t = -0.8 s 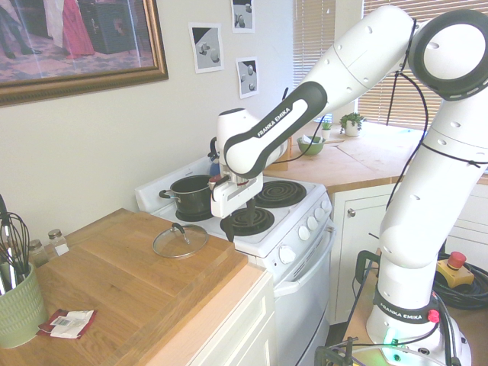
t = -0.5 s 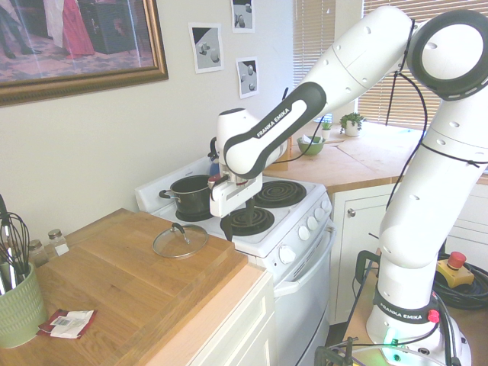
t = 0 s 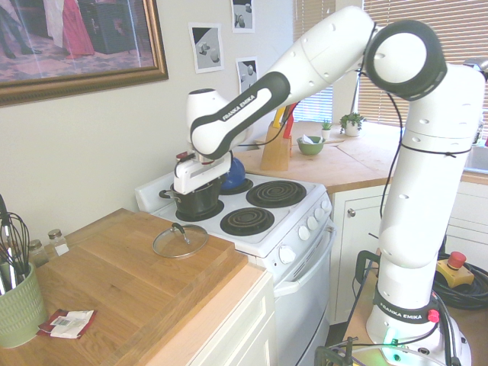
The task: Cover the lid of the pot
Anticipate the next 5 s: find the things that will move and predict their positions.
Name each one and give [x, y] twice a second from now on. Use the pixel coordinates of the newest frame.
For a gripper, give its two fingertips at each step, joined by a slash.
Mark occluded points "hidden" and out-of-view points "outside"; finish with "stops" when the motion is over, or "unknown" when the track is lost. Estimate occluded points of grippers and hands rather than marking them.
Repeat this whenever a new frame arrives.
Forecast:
glass pot lid: [180, 240] [180, 240] [180, 240] [180, 240] [182, 239] [182, 235] [175, 189] [181, 182] [187, 175] [190, 177] [192, 180]
robot gripper: [191, 219]/[214, 203] [170, 232]/[191, 216] [170, 239]/[191, 223] [172, 237]/[187, 226] [177, 234]/[185, 230] [177, 230]/[185, 226] [169, 183]/[177, 180] [175, 176]/[182, 174] [181, 169]/[188, 167] [184, 172]/[190, 169] [186, 175]/[192, 173]

